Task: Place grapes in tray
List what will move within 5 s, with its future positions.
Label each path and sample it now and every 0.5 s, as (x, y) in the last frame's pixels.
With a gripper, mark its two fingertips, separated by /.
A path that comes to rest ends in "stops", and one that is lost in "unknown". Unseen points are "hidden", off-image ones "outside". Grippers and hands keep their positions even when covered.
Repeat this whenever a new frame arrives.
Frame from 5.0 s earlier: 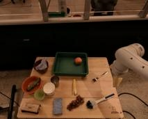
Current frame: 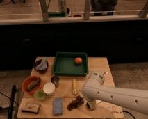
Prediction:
bunch of red grapes: (76, 103) (76, 103) (76, 104) (76, 104) (77, 104) (77, 104) (77, 105) (77, 105) stops
robot gripper: (92, 110)/(82, 96) (92, 109)/(82, 97) (91, 109)/(82, 98) (90, 109)/(82, 99) (89, 109)/(82, 99) (88, 109)/(82, 100) (88, 109)/(82, 101) (87, 109)/(82, 102) (86, 108)/(82, 102) (85, 108)/(82, 103) (84, 108)/(82, 104)

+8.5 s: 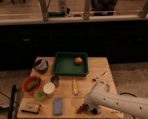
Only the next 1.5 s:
bunch of red grapes: (84, 108) (84, 104) (83, 100) (83, 96)
robot gripper: (89, 108)/(86, 104) (88, 104)/(86, 100) (87, 100)/(85, 97) (87, 96)/(85, 93)

